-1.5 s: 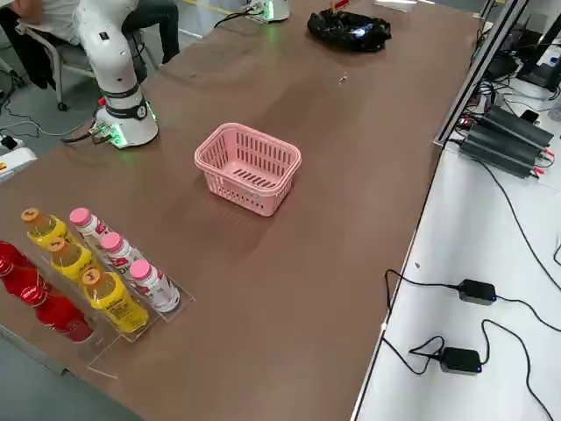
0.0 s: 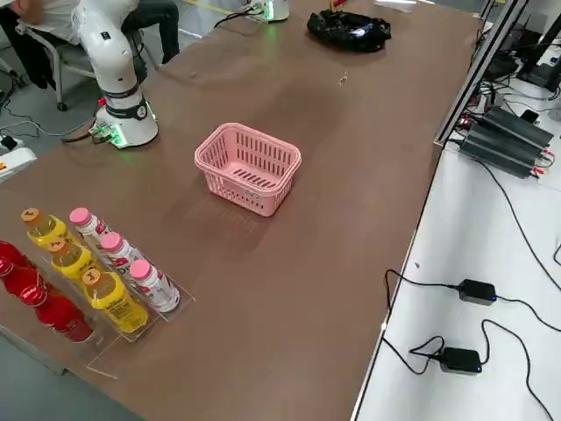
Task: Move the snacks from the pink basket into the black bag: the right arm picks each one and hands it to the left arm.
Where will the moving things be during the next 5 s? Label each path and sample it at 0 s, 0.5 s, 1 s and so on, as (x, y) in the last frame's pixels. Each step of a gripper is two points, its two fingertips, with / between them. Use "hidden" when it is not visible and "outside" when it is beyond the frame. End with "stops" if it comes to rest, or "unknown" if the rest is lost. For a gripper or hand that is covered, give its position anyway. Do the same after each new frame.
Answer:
yellow and red snack packet: (337, 2) (338, 1) (339, 1) (340, 1) hidden hidden (357, 4) (358, 8) (360, 12) (361, 17) (362, 21)
robot's left gripper: outside outside outside outside outside outside outside outside (374, 3)/outside (378, 4)/outside (384, 2)/outside
robot's right gripper: outside outside outside outside (373, 6)/outside (378, 27)/(367, 9) (362, 56)/(355, 35) (324, 83)/(322, 61) (299, 113)/(301, 90) (284, 136)/(288, 114) (274, 143)/(280, 121)

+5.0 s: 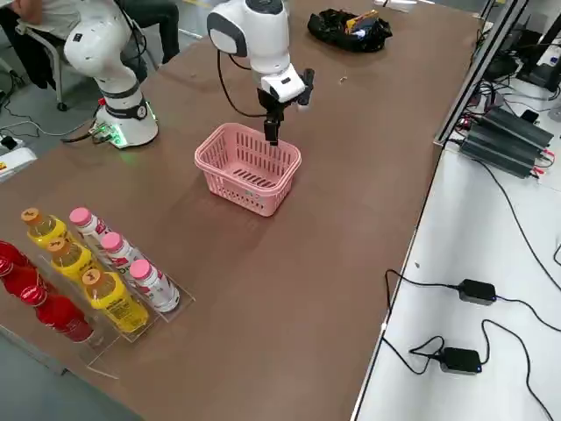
robot's left gripper: (384, 2)/outside outside outside outside outside outside outside outside outside stops
robot's right gripper: (274, 143)/(280, 121) (264, 150)/(273, 127) (259, 153)/(270, 131) (257, 158)/(270, 139) (259, 168)/(273, 150) (257, 176)/(270, 158) (254, 186)/(265, 168) (252, 188)/(264, 170) (252, 186)/(263, 168) (256, 185)/(265, 169) (255, 189)/(263, 174)

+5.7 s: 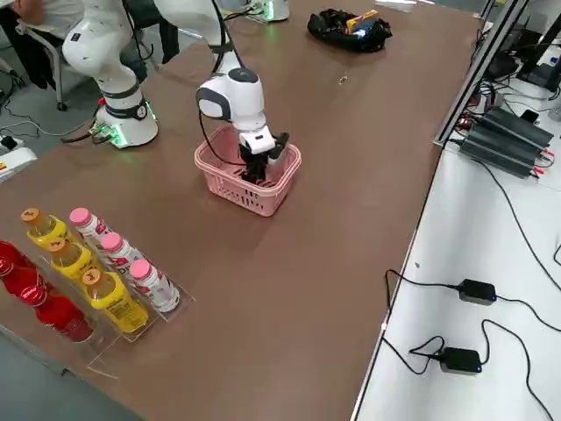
teal snack packet: hidden hidden hidden hidden hidden hidden hidden hidden (248, 133) (261, 115) (282, 84)
robot's right gripper: (254, 194)/(263, 179) (255, 197)/(263, 182) (256, 201)/(263, 186) (257, 201)/(262, 189) (257, 200)/(261, 191) (257, 201)/(260, 192) (254, 189)/(257, 180) (248, 172)/(251, 163) (249, 155)/(251, 146) (263, 124)/(265, 115) (279, 97)/(284, 88)

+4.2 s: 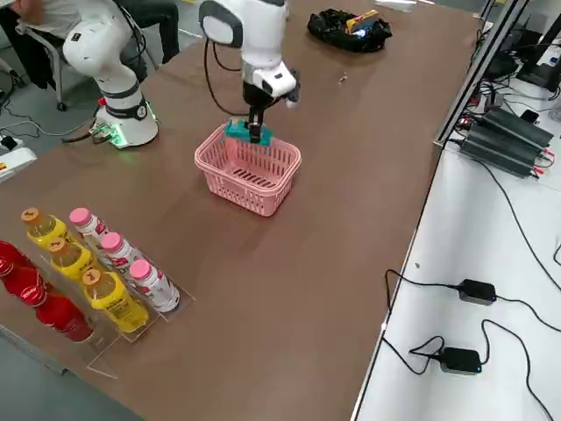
teal snack packet: (248, 133) (269, 102) (291, 71) (312, 40) (329, 32) (346, 24) (352, 16) (355, 9) stops
robot's right gripper: (255, 140)/(256, 131) (270, 114)/(273, 105) (284, 84)/(291, 76) (302, 43)/(312, 38) (323, 28)/(334, 25) (340, 17)/(351, 16) (350, 12)/(361, 11) (351, 3)/(362, 3) stops

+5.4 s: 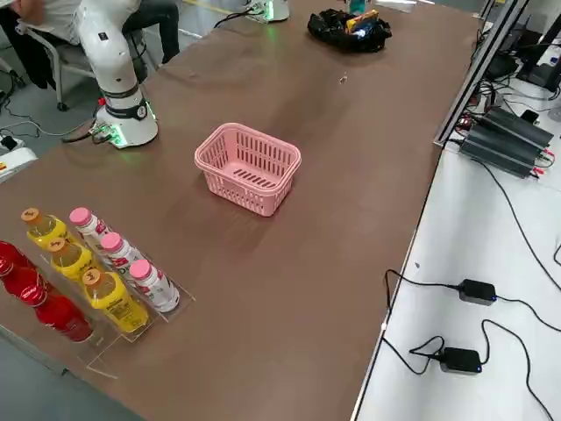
robot's right gripper: (346, 1)/outside (345, 1)/outside (345, 20)/(367, 9) (348, 41)/(364, 27) (347, 61)/(357, 47) (332, 90)/(339, 72) (308, 123)/(315, 102) (271, 127)/(284, 104) (276, 119)/(287, 96) (283, 117)/(293, 93) (289, 85)/(301, 63)

